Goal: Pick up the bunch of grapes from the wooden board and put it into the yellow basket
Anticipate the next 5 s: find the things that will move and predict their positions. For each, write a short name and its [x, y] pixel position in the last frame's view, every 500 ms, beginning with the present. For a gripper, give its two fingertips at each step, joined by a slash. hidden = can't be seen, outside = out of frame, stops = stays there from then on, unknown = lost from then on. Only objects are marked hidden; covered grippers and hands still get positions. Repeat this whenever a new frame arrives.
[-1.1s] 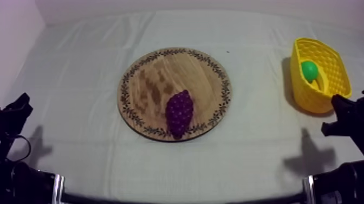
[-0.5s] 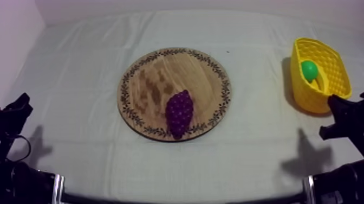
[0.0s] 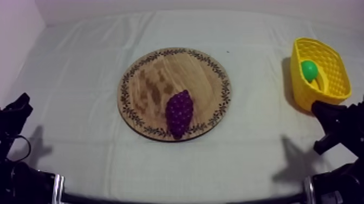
purple bunch of grapes: [180, 113] [180, 113] [180, 113] [180, 113] [180, 113] [180, 113] [180, 113] [180, 113] [180, 113] [181, 105] [186, 80]
robot's right gripper: [317, 107]/[317, 107] [308, 94]/[308, 94] [274, 74]/[274, 74] [224, 70]/[224, 70] [187, 73]/[195, 70] [169, 79]/[208, 64] [169, 93]/[209, 79] [166, 109]/[203, 94] [170, 114]/[200, 102] [172, 109]/[197, 99] [173, 84]/[201, 74]

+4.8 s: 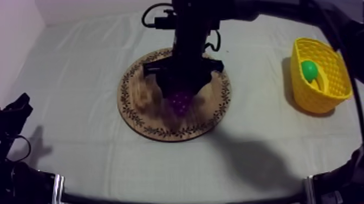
purple bunch of grapes: [181, 93] [195, 61] [261, 39] [326, 46] [332, 57] [321, 77] [317, 84] stops
robot's right gripper: [171, 95]/[198, 85] [182, 61]/[211, 52] [245, 39]/[270, 34] [313, 45]/[335, 46] [325, 56]/[347, 58] [307, 68]/[332, 67] [308, 54]/[336, 54] [332, 47]/[348, 48] [344, 67]/[351, 67] [337, 88]/[338, 88] [333, 105]/[334, 105]

